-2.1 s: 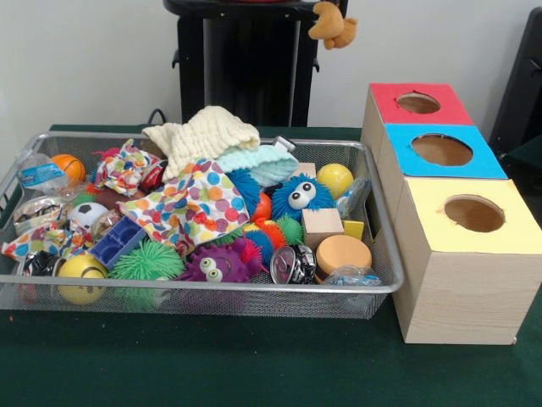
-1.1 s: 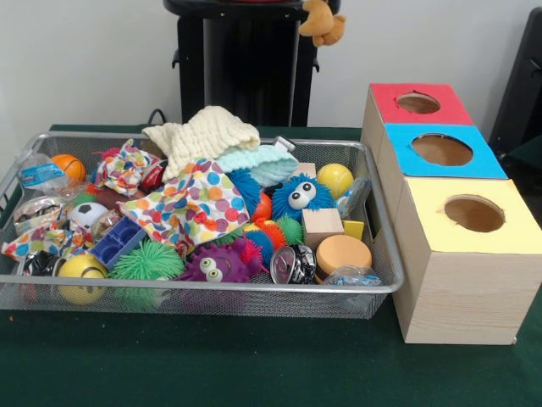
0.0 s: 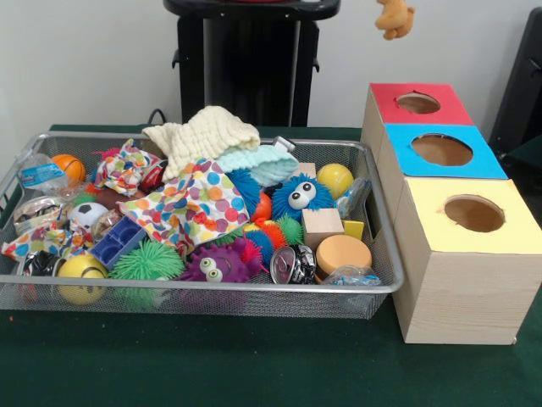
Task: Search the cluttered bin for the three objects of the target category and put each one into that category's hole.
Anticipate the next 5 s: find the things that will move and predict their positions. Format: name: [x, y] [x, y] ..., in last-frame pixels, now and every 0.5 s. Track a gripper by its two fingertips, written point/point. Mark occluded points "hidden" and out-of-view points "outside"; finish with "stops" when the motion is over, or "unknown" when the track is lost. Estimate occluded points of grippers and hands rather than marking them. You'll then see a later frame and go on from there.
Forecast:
tan plush teddy bear: [395, 17] [408, 9] [410, 6] [396, 9] [375, 18] [368, 25] [371, 30] [381, 46] [400, 72] [419, 85] [422, 90]
gripper: [389, 5]/[389, 5] outside outside outside [363, 9]/[363, 9] [363, 15]/[363, 15] [364, 17]/[364, 17] [377, 41]/[377, 41] [398, 65]/[398, 65] [413, 74]/[413, 74] [420, 76]/[420, 76]

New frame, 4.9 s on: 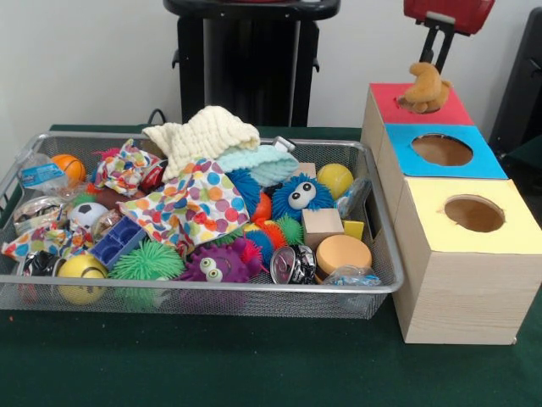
tan plush teddy bear: [426, 89] [407, 95] [357, 107] [365, 106] [396, 102] [391, 100] [419, 76] [445, 61] [426, 67] [413, 75] [410, 76]
gripper: [420, 76]/[420, 76] [392, 86]/[392, 86] [352, 95]/[352, 95] [363, 94]/[363, 94] [391, 90]/[391, 90] [386, 87]/[386, 87] [416, 63]/[416, 63] [436, 52]/[436, 52] [416, 59]/[416, 59] [400, 72]/[400, 72] [399, 77]/[399, 77]

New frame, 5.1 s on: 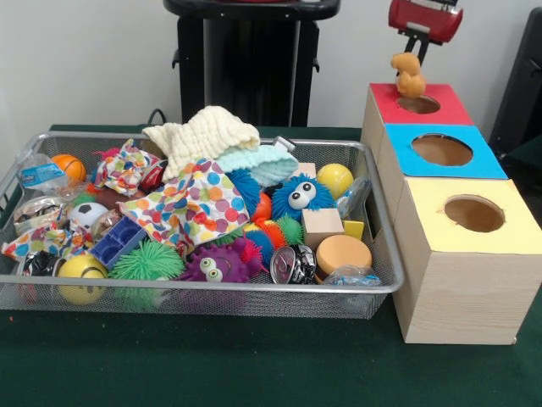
tan plush teddy bear: [409, 76] [409, 74] [402, 71] [388, 62] [385, 52] [387, 52] [392, 53] [396, 61] [398, 70] [399, 77] [399, 80]
gripper: [400, 80]/[400, 80] [400, 80]/[400, 80] [393, 64]/[393, 64] [389, 47]/[389, 47] [389, 43]/[389, 43] [393, 40]/[393, 40] [394, 44]/[394, 44] [399, 55]/[399, 55] [401, 63]/[401, 63] [400, 69]/[400, 69] [400, 69]/[400, 69]

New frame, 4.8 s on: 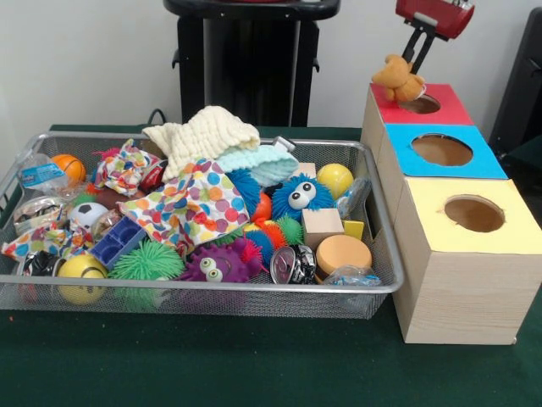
tan plush teddy bear: [399, 80] [399, 79] [399, 75] [406, 77] [410, 82] [414, 86] [415, 89] [419, 86] [433, 81] [446, 81] [451, 81]
gripper: [400, 70]/[400, 70] [400, 66]/[400, 66] [401, 64]/[401, 64] [409, 63]/[409, 63] [412, 70]/[412, 70] [417, 74]/[417, 74] [418, 77]/[418, 77] [421, 73]/[421, 73] [437, 67]/[437, 67] [450, 68]/[450, 68] [452, 70]/[452, 70]

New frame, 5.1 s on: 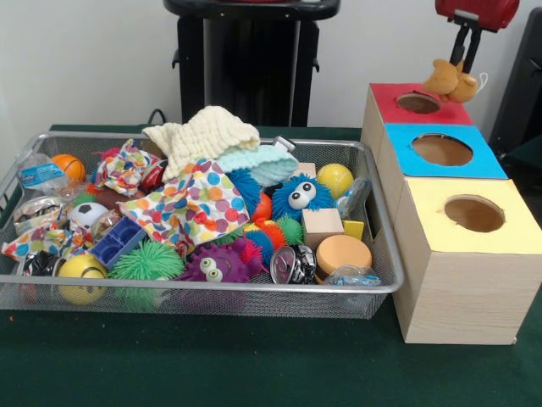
tan plush teddy bear: [451, 81] [452, 80] [452, 79] [436, 80] [430, 74] [428, 72] [432, 69] [420, 67] [400, 65] [398, 64] [411, 64]
gripper: [452, 70]/[452, 70] [453, 68]/[453, 68] [453, 69]/[453, 69] [434, 69]/[434, 69] [428, 62]/[428, 62] [428, 62]/[428, 62] [432, 58]/[432, 58] [421, 56]/[421, 56] [395, 53]/[395, 53] [401, 51]/[401, 51] [415, 50]/[415, 50]

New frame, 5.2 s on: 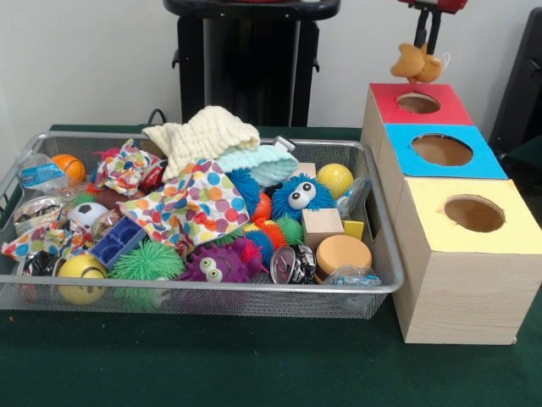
tan plush teddy bear: [418, 64] [415, 64] [415, 64] [418, 64] [412, 66] [405, 71] [398, 77] [395, 79] [393, 80] [391, 82] [390, 84]
gripper: [417, 52]/[417, 52] [415, 54]/[415, 54] [415, 53]/[415, 53] [418, 52]/[418, 52] [412, 55]/[412, 55] [400, 60]/[400, 60] [398, 65]/[398, 65] [396, 67]/[396, 67] [391, 68]/[391, 68] [389, 71]/[389, 71] [386, 74]/[386, 74]

